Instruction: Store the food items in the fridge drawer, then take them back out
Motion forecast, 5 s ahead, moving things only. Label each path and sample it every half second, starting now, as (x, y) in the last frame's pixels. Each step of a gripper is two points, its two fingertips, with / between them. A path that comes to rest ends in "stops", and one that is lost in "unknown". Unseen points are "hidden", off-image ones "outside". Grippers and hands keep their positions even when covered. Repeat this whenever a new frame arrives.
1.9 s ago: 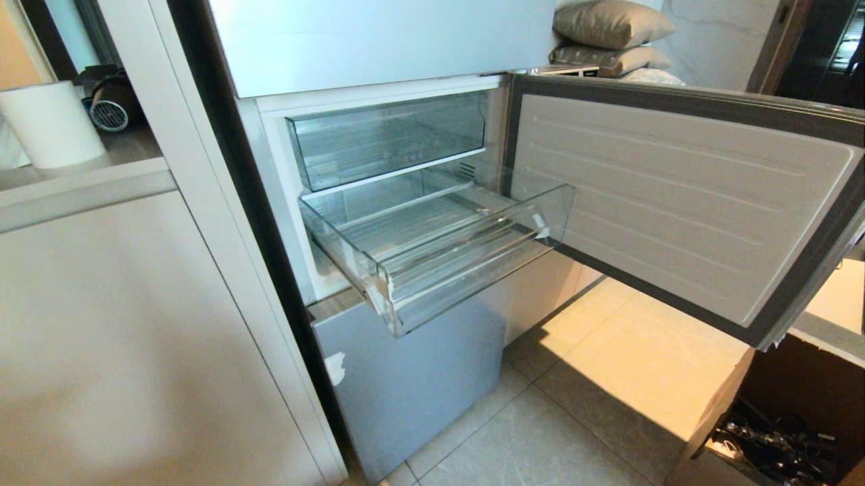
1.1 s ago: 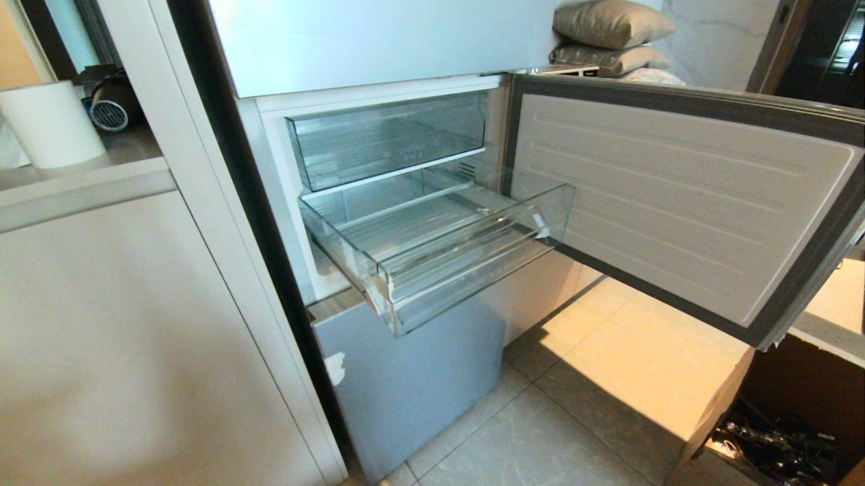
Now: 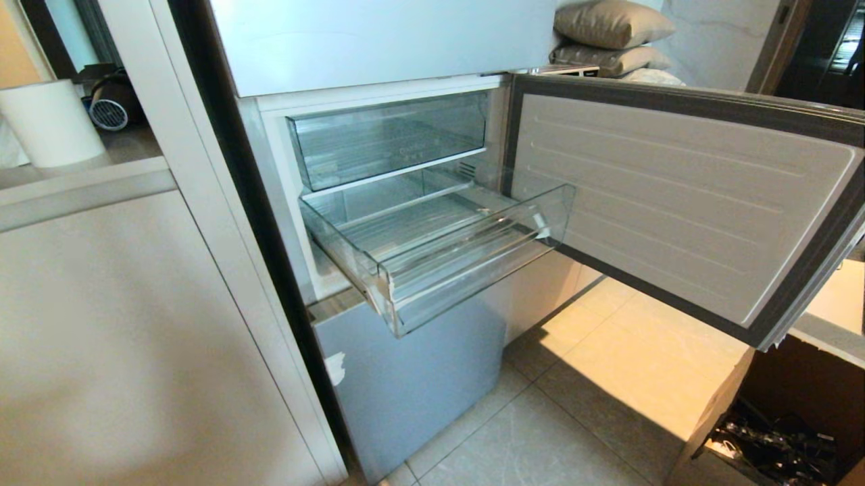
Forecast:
small orange pumpkin: hidden hidden hidden (680, 204) (582, 201) (484, 199) (472, 233) (460, 251) stops
robot's right gripper: outside (848, 430)/outside (807, 290)/(853, 289) (603, 177)/(644, 180) (483, 167)/(518, 168) (453, 194)/(485, 192) (450, 189)/(489, 187) (450, 178)/(497, 176) (512, 135)/(545, 136) (793, 202)/(795, 202) outside

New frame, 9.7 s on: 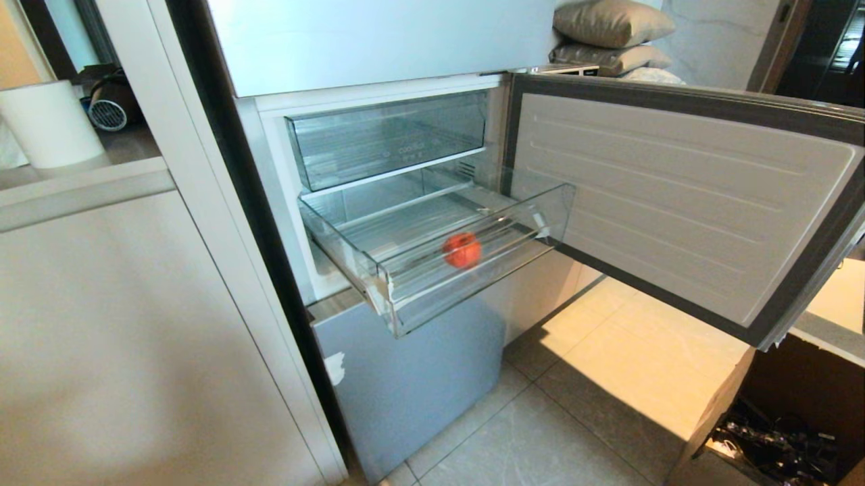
red apple: hidden hidden hidden hidden hidden (857, 483) hidden hidden (766, 323) (590, 206) (523, 179)
robot's right gripper: outside outside outside outside outside outside outside outside (710, 280)/(760, 271) (550, 193)/(587, 188) (492, 164)/(526, 160)

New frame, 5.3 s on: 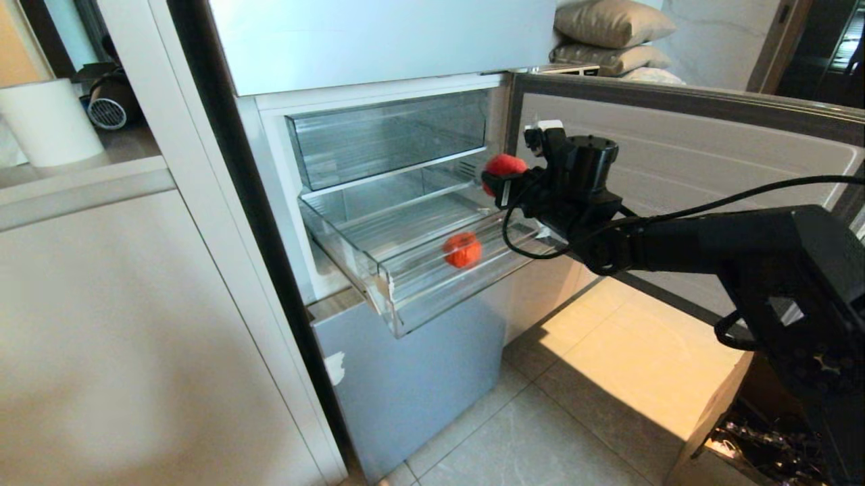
red apple: (506, 177) (493, 225) (495, 214) stops
robot's right gripper: (479, 167)/(511, 164) (471, 172)/(513, 168) (479, 158)/(518, 157) (519, 190)/(520, 190) (611, 210)/(612, 210) (851, 264)/(854, 264) outside outside stops

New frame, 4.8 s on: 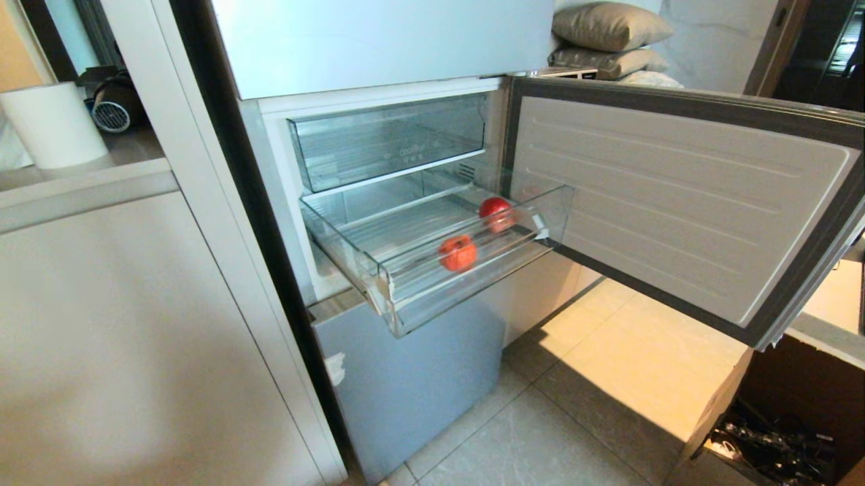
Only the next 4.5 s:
small orange pumpkin: (458, 252) (458, 252) (458, 252) (458, 254) (457, 278) (457, 296) (456, 303) (458, 312) stops
red apple: (496, 215) (496, 215) (496, 215) (496, 216) (494, 237) (493, 254) (492, 260) (494, 266) stops
robot's right gripper: outside outside outside outside outside outside outside outside outside (843, 410)/(845, 410)

